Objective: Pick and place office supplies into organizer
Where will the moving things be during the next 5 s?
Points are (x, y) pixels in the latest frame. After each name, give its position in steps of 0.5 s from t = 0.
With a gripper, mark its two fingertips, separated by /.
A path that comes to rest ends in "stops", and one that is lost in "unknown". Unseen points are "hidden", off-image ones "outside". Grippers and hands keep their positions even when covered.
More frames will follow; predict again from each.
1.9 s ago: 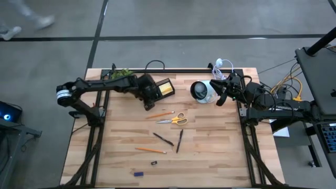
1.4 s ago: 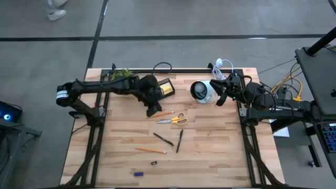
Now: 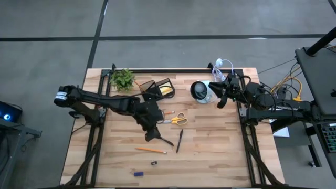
robot's left gripper: (160, 135)/(160, 137) (153, 147)/(154, 151) (142, 153)/(143, 159) (139, 166)/(139, 172) (137, 171)/(138, 176) (139, 173)/(140, 178) (141, 173)/(142, 179) (139, 173)/(140, 182) (138, 172)/(139, 181) (137, 172)/(138, 179) (136, 170)/(137, 176)

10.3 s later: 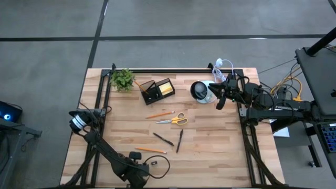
robot's left gripper: (137, 174)/(137, 175) (135, 173)/(134, 174) (134, 170)/(134, 171) (137, 161)/(137, 162) (141, 150)/(141, 151) (146, 141)/(146, 142) (150, 128)/(151, 129) (157, 119)/(158, 120) (158, 111)/(159, 111) (154, 100)/(154, 100) (150, 96)/(150, 97)

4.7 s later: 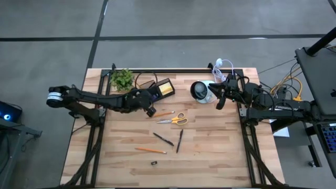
robot's left gripper: (152, 98)/(153, 98) (148, 95)/(149, 96) (150, 93)/(150, 93) (152, 93)/(152, 94) (150, 93)/(151, 94) (150, 93)/(151, 95) (150, 92)/(151, 95) (152, 89)/(154, 93) (159, 91)/(161, 95) (167, 97)/(168, 102) (169, 117)/(168, 122)

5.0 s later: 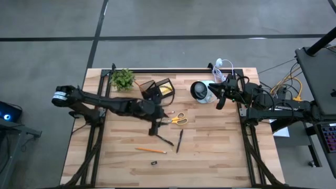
robot's left gripper: (169, 117)/(168, 122) (162, 135)/(161, 140) (154, 149)/(153, 155) (154, 161)/(153, 167) (153, 161)/(153, 167) (153, 160)/(154, 165) (154, 159)/(155, 165) (154, 159)/(155, 165) (154, 160)/(155, 164) (155, 162)/(155, 162) (153, 161)/(153, 161)

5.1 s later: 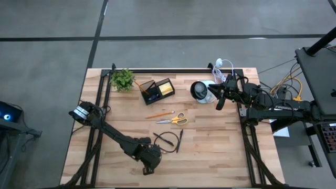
robot's left gripper: (153, 159)/(153, 159) (154, 143)/(154, 143) (150, 128)/(150, 128) (148, 107)/(148, 107) (150, 96)/(150, 96) (150, 93)/(150, 93) (150, 92)/(150, 92) (149, 93)/(149, 93) (148, 95)/(148, 95) stops

